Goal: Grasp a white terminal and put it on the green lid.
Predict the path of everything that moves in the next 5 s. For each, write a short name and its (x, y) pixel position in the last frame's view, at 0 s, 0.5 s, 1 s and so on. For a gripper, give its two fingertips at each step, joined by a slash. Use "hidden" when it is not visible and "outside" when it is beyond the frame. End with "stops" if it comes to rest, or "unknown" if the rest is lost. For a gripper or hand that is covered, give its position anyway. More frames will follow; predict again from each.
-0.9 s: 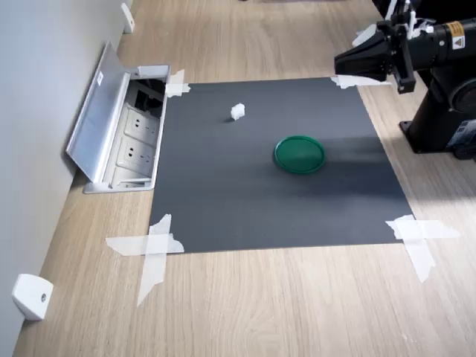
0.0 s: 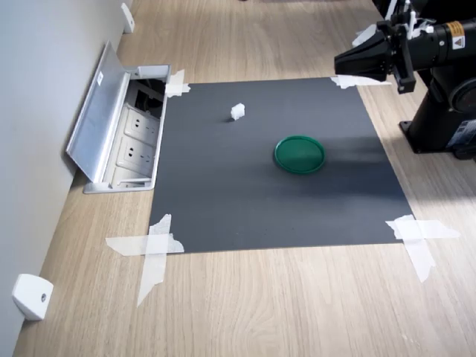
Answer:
black robot gripper: (335, 60)/(335, 69) (335, 60)/(335, 69) (335, 53)/(335, 63) (321, 57)/(325, 66) (305, 66)/(310, 75) (289, 75)/(295, 84) (272, 83)/(280, 94) (254, 91)/(264, 104) (236, 98)/(247, 115) stops

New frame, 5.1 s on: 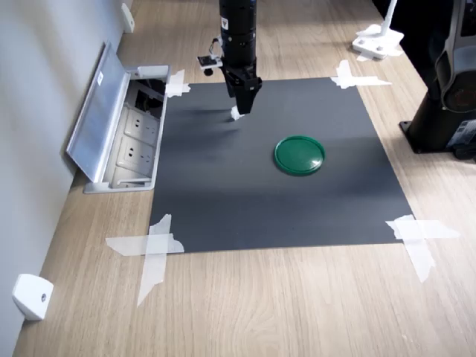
white terminal block: (238, 112) (238, 112) (238, 112) (237, 110) (235, 106) (264, 113) (300, 129) (301, 138) (299, 143) stops
black robot gripper: (233, 97)/(245, 113) (233, 98)/(244, 115) (233, 105)/(244, 120) (233, 108)/(243, 120) (233, 107)/(239, 114) (262, 115)/(268, 120) (297, 131)/(305, 136) (297, 138)/(307, 146) (294, 138)/(310, 150) (291, 126)/(308, 142) (304, 82)/(316, 100)

